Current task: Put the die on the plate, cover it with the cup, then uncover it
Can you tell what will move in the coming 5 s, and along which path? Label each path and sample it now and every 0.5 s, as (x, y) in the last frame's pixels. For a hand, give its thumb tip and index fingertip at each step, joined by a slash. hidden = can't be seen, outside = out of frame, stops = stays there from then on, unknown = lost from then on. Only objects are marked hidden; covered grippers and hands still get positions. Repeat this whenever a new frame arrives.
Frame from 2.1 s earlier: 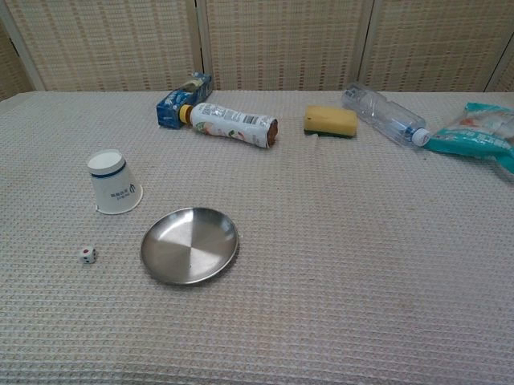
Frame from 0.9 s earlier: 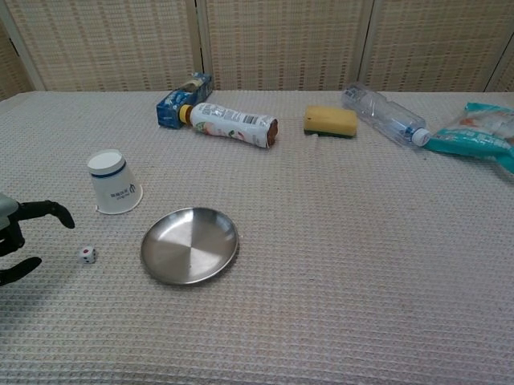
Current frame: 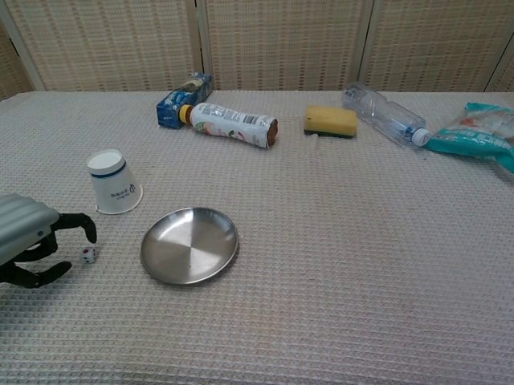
small white die: (88, 255) (88, 255) (87, 255) (96, 242) (134, 233) (183, 234) stops
grey and black robot hand: (70, 264)/(93, 241) (80, 265)/(96, 249) (80, 262)/(93, 248) (89, 248)/(100, 235) (124, 238)/(147, 208) (169, 238)/(210, 183) (82, 180)/(114, 117) (72, 184)/(104, 124) (96, 183)/(125, 135) (109, 186)/(133, 157) (104, 184)/(124, 158)

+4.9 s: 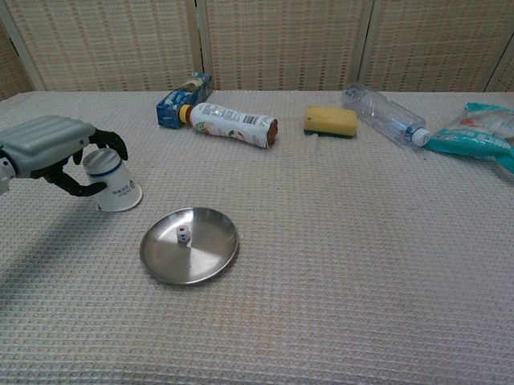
white paper cup: (112, 180) (101, 174) (105, 197) (160, 217) (173, 221) (184, 227) (177, 218) (182, 227) (173, 213) (170, 229) (151, 211)
round metal plate: (190, 245) (190, 245) (190, 245) (190, 245) (190, 245) (189, 245) (185, 242) (184, 245) (182, 243) (181, 243) (174, 237)
grey and black robot hand: (106, 184)/(125, 159) (95, 180)/(116, 152) (95, 205)/(124, 172) (150, 224)/(179, 193) (165, 229)/(192, 199) (176, 235)/(204, 206) (169, 227)/(197, 200) (173, 236)/(201, 208) (165, 223)/(191, 196) (162, 237)/(190, 209) (145, 220)/(170, 193)

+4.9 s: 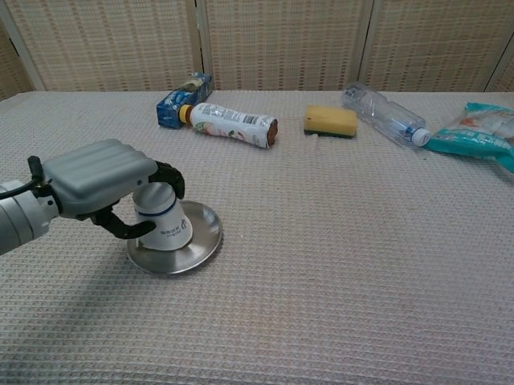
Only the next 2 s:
white paper cup: (161, 216) (111, 193) (73, 185) (71, 200) (71, 200)
grey and black robot hand: (155, 225)/(181, 198) (106, 201)/(130, 175) (68, 192)/(92, 160) (58, 201)/(94, 141) (38, 176)/(69, 99)

